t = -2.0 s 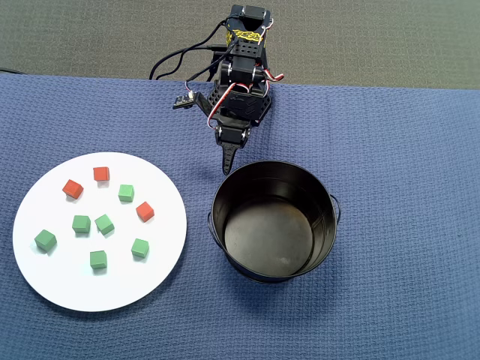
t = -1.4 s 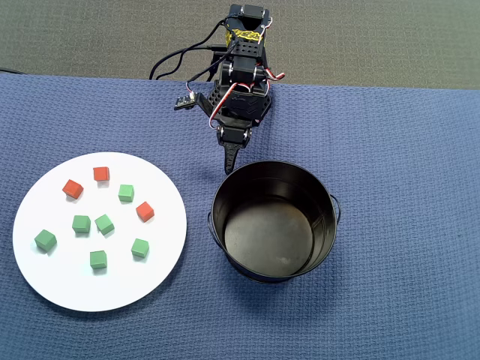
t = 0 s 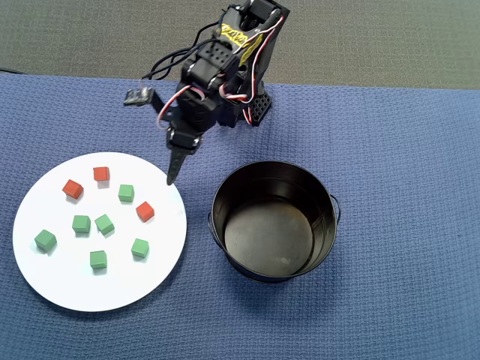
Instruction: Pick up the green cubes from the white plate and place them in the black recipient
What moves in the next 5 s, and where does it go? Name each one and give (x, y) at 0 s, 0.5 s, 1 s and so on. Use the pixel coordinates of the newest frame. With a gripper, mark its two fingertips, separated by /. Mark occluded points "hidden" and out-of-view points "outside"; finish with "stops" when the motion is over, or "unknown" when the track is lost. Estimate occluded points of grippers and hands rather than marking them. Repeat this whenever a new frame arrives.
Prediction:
green cube: (126, 193) (126, 193) (126, 193) (126, 193) (126, 193) (127, 191) (131, 181) (134, 171) (178, 175) (257, 206) (276, 229)
gripper: (170, 170)/(169, 180) (145, 174)/(145, 183) (127, 168)/(127, 178) (128, 174)/(124, 184) (122, 182)/(118, 193) (128, 190)/(125, 201) (131, 192)/(131, 195) (120, 176)/(120, 178) (178, 176)/(178, 178) (267, 192)/(269, 195) (215, 198)/(222, 218)

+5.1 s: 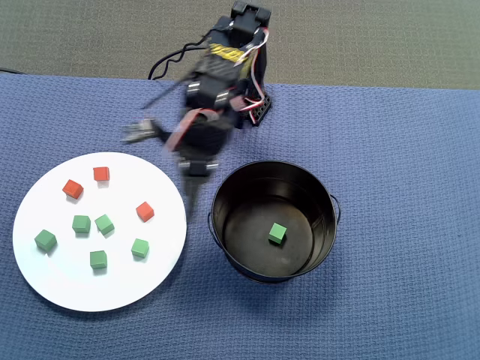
green cube: (140, 247) (140, 247) (140, 247) (140, 247) (140, 247) (140, 247) (140, 247) (140, 247) (145, 230) (150, 213) (192, 195)
gripper: (182, 198)/(186, 218) (100, 205)/(118, 223) (94, 219)/(117, 234) (113, 242)/(138, 254) (127, 249)/(151, 259) (127, 251)/(152, 261) (128, 252)/(151, 261) (130, 252)/(144, 257) (132, 253)/(135, 254) (124, 235)/(126, 236) (188, 194)/(191, 196)

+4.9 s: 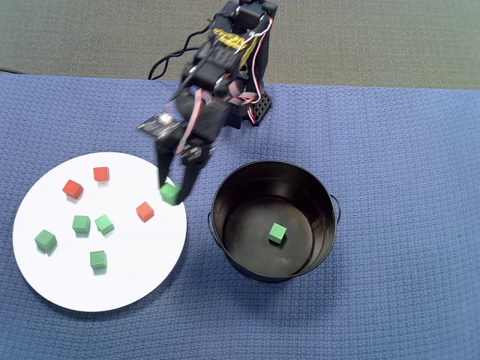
green cube: (277, 233) (277, 233) (251, 223) stops
green cube: (171, 193) (278, 200) (265, 236) stops
green cube: (104, 224) (104, 224) (104, 224) (104, 224) (104, 224) (104, 224) (104, 224) (104, 224) (104, 224) (103, 223) (108, 213)
gripper: (164, 199)/(167, 200) (273, 203)/(282, 204) (243, 210)/(264, 218) (138, 218)/(146, 231) (93, 215)/(103, 227) (90, 218)/(102, 231) (95, 222)/(106, 235) (95, 224)/(107, 237) (98, 225)/(110, 238) (99, 225)/(101, 227) (96, 210)/(97, 212)

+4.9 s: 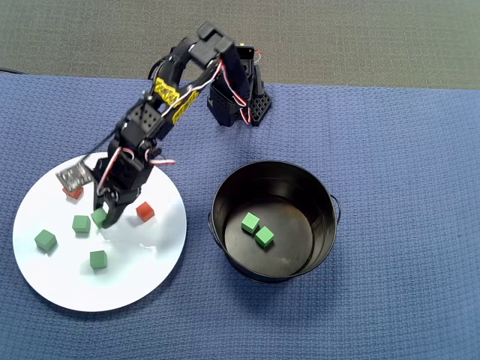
green cube: (100, 218) (139, 197) (244, 216) (286, 220) (302, 222) stops
gripper: (96, 219)/(97, 221) (138, 201)/(140, 203) (241, 219)/(244, 220) (252, 223)/(273, 230) (123, 220)/(141, 235) (84, 217)/(98, 233) (73, 210)/(89, 226) (71, 213)/(85, 230) (68, 219)/(81, 236) (66, 223)/(80, 240) (69, 227)/(83, 244)

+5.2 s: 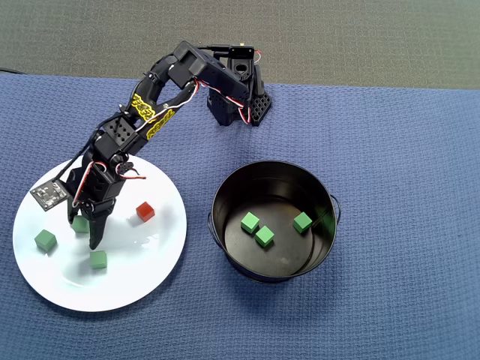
green cube: (81, 223) (85, 226) (86, 226) (85, 225) (84, 225) (90, 205) (170, 178) (262, 208) (271, 261) stops
gripper: (70, 228)/(84, 245) (78, 229)/(91, 246) (81, 228)/(92, 242) (83, 230)/(88, 236) (81, 229)/(82, 231) (88, 206)/(89, 208) (168, 184)/(168, 185) (270, 202)/(270, 204) (237, 209)/(241, 216) (99, 224)/(111, 242) (82, 237)/(102, 256)

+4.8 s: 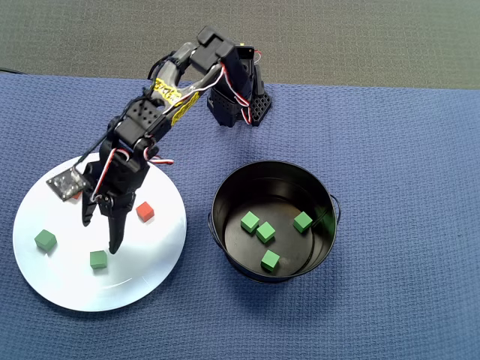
green cube: (98, 259) (98, 259) (98, 259) (98, 259) (98, 259) (97, 257) (96, 255) (95, 253) (94, 251) (159, 233) (224, 215)
gripper: (85, 231)/(103, 250) (84, 242)/(102, 261) (88, 254)/(100, 271) (93, 254)/(103, 271) (95, 255)/(102, 269) (95, 255)/(99, 262) (95, 255)/(100, 263) (91, 256)/(95, 264) (90, 255)/(92, 257) (89, 208)/(89, 210) (187, 190)/(187, 191)

